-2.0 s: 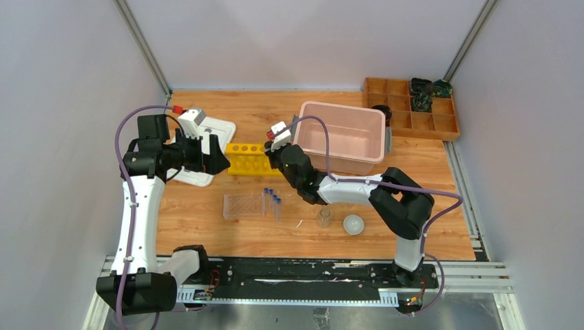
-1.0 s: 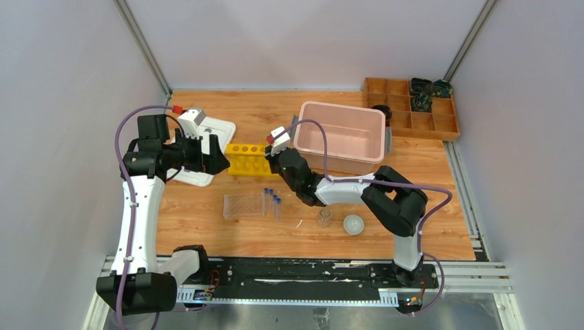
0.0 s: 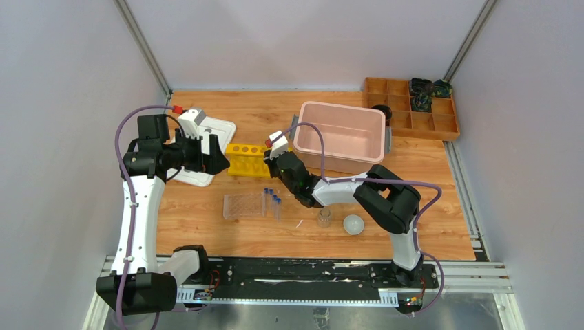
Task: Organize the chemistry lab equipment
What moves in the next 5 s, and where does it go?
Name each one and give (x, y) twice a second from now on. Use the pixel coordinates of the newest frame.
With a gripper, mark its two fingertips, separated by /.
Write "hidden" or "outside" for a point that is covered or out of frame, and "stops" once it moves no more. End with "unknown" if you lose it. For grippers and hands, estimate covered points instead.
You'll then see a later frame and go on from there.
blue-capped test tube: (278, 210) (278, 210) (278, 210) hidden hidden hidden hidden (251, 167) (231, 162) (226, 159) hidden
robot's left gripper: (207, 158)/(230, 163) (207, 158)/(229, 163) (206, 157)/(229, 163) (205, 157)/(228, 163) (205, 158)/(228, 164) (205, 158)/(228, 164) (205, 158)/(228, 164) (217, 163)/(234, 170) (225, 167)/(234, 171) (229, 170)/(231, 171) (228, 171)/(230, 173)
robot's right gripper: (266, 156)/(268, 155) (265, 159)/(270, 157) (263, 164)/(270, 161) (279, 204)/(283, 203) (277, 211)/(284, 208) (278, 205)/(282, 204) (280, 197)/(282, 196) (240, 161)/(242, 160) (223, 156)/(226, 156) (217, 156)/(225, 155) (218, 150)/(225, 148)

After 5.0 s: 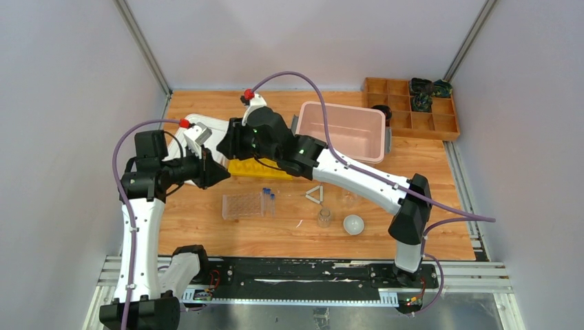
blue-capped test tube: hidden hidden (250, 174) hidden hidden hidden hidden hidden hidden (227, 195) (227, 195)
robot's left gripper: (228, 171)/(230, 173) (227, 171)/(230, 173) (204, 166)/(226, 170) (190, 167)/(214, 167) (189, 167)/(214, 167) (190, 167)/(214, 166) (189, 167)/(213, 166) (189, 167)/(213, 166) (188, 164)/(212, 164) stops
robot's right gripper: (217, 148)/(225, 147) (223, 155)/(224, 154) (246, 163)/(247, 163) (230, 184)/(231, 184) (225, 191)/(225, 190) (222, 192)/(222, 191) (222, 193)/(222, 193) (224, 195)/(225, 194) (226, 186)/(236, 177) (263, 193)/(270, 190) (276, 199)/(281, 197)

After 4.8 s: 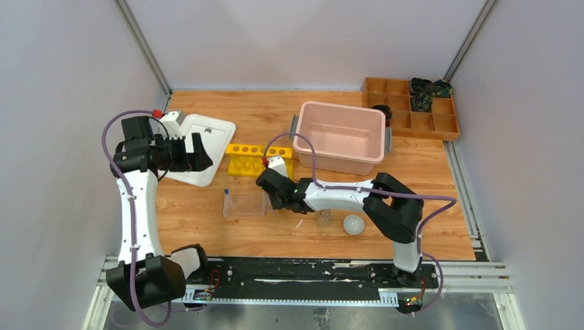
blue-capped test tube: (274, 205) (274, 205) hidden hidden (283, 200) (268, 181) (233, 166) (226, 162) hidden hidden hidden
robot's left gripper: (188, 162)/(212, 161) (188, 161)/(212, 161) (188, 161)/(213, 161) (188, 161)/(213, 160) (190, 160)/(214, 160) (199, 159)/(220, 161) (220, 167)/(232, 172) (226, 169)/(228, 170) (226, 169)/(228, 171) (226, 170)/(228, 171) (219, 166)/(233, 174)
robot's right gripper: (274, 199)/(279, 198) (278, 199)/(283, 197) (272, 197)/(278, 195) (274, 200)/(279, 198) (280, 193)/(282, 193) (268, 173)/(270, 173) (226, 155)/(228, 155) (220, 155)/(222, 154) (218, 148)/(229, 146) (218, 156)/(226, 154) (221, 154)/(221, 154)

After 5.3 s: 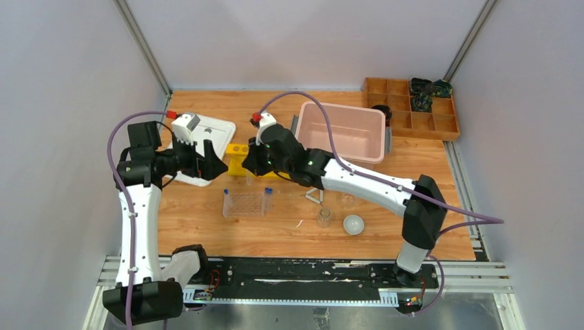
blue-capped test tube: (249, 177) hidden hidden hidden hidden hidden hidden (229, 206) stops
robot's left gripper: (206, 160)/(228, 166) (192, 159)/(217, 159) stops
robot's right gripper: (244, 164)/(245, 163) (232, 194)/(233, 193) (222, 197)/(223, 196) (219, 198)/(219, 198) (220, 200)/(220, 199) (223, 203)/(223, 203) (223, 204)/(224, 203) (225, 198)/(231, 191) (269, 188)/(275, 187) (271, 194)/(277, 193) (274, 195)/(279, 194)

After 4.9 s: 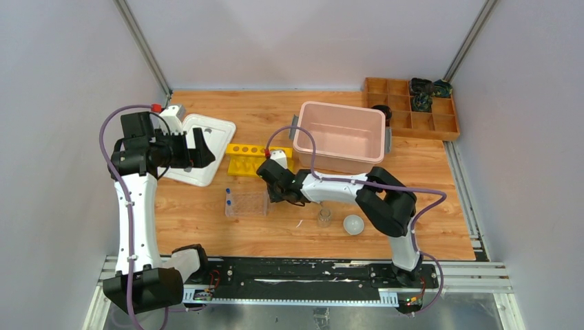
blue-capped test tube: (266, 199) hidden (259, 168) (236, 156) (225, 159) hidden hidden hidden (255, 186) (251, 188) (247, 190)
robot's left gripper: (189, 156)/(214, 156) (191, 156)/(216, 156) (201, 158)/(222, 162) (217, 165)/(231, 169) (225, 168)/(227, 169) (225, 169)/(227, 170) (226, 169)/(228, 170) (213, 165)/(232, 171) (202, 162)/(225, 165) stops
robot's right gripper: (273, 195)/(278, 194) (276, 193)/(278, 192) (268, 173)/(268, 173) (229, 149)/(229, 149) (218, 152)/(219, 152) (217, 145)/(227, 142) (217, 155)/(224, 153) (236, 163)/(236, 163) (252, 180)/(252, 179) (242, 189)/(243, 189) (240, 189)/(240, 188)

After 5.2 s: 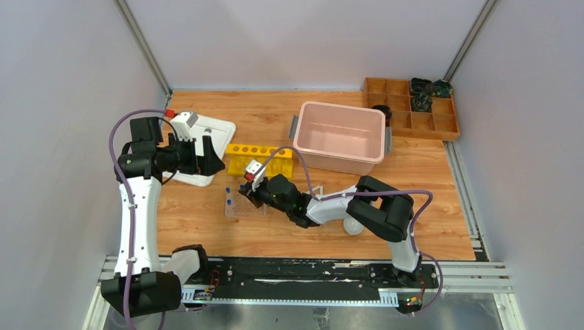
blue-capped test tube: hidden hidden hidden hidden (276, 200) hidden hidden hidden (279, 188) (251, 171) (224, 157)
robot's left gripper: (202, 162)/(225, 165) (202, 162)/(225, 165) (201, 162)/(224, 165) (200, 161)/(224, 164) (200, 161)/(223, 164) (200, 159)/(223, 163) (199, 159)/(223, 162) (199, 159)/(223, 162) (204, 158)/(226, 164) (219, 166)/(233, 171) (227, 168)/(230, 169)
robot's right gripper: (240, 189)/(240, 188) (240, 187)/(241, 187) (242, 190)/(243, 189) (245, 192)/(248, 189) (247, 184)/(260, 173) (276, 190)/(286, 187) (272, 195)/(281, 192) (274, 195)/(278, 194) (275, 179)/(275, 179) (232, 150)/(232, 150) (220, 151)/(220, 151)

